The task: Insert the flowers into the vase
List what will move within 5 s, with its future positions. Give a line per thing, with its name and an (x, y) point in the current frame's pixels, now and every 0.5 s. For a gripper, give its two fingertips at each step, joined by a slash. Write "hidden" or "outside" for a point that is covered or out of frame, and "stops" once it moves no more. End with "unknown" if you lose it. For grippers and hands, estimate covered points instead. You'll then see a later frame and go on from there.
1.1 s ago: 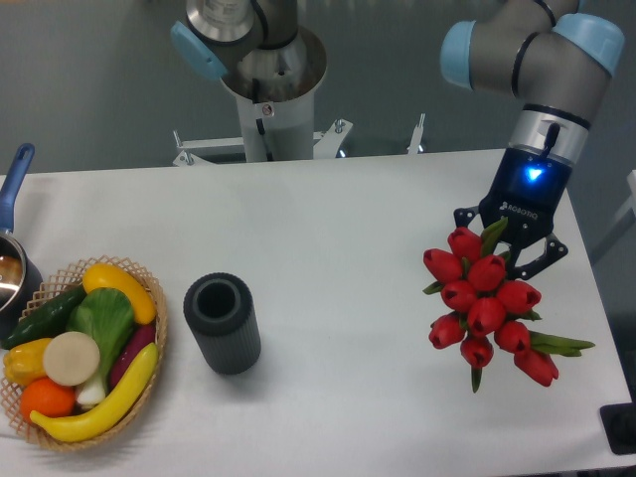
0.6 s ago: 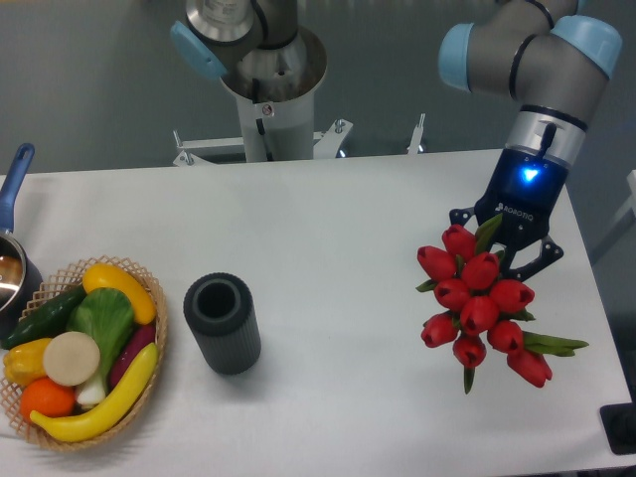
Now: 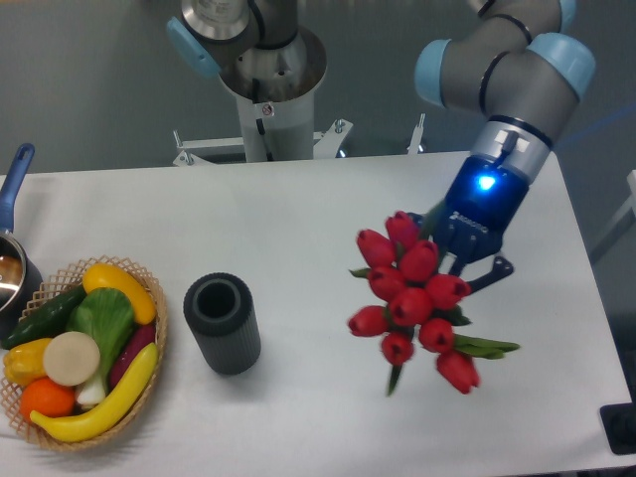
red tulip bouquet: (416, 299) (297, 240) (183, 208) (150, 211) (168, 231) (185, 251) (198, 273) (208, 282) (218, 292) (217, 300) (209, 297)
gripper: (420, 316)/(414, 313) (297, 279)/(292, 275) (191, 250)/(188, 245) (157, 254)/(154, 248) (173, 270)/(170, 265) (195, 282)/(190, 275) (202, 299)/(198, 292) (211, 308)/(205, 299) (230, 317)/(212, 289) (239, 320)/(213, 281) (259, 322)/(222, 272)

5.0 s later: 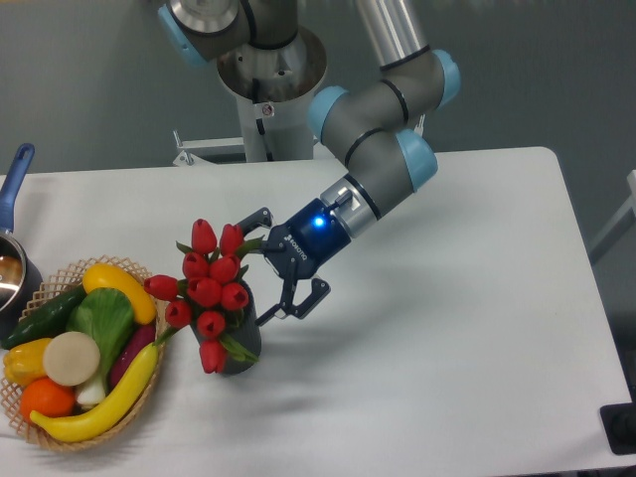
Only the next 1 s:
gripper: (259, 322)/(222, 272) (327, 300)/(281, 262) (511, 234)/(449, 219)

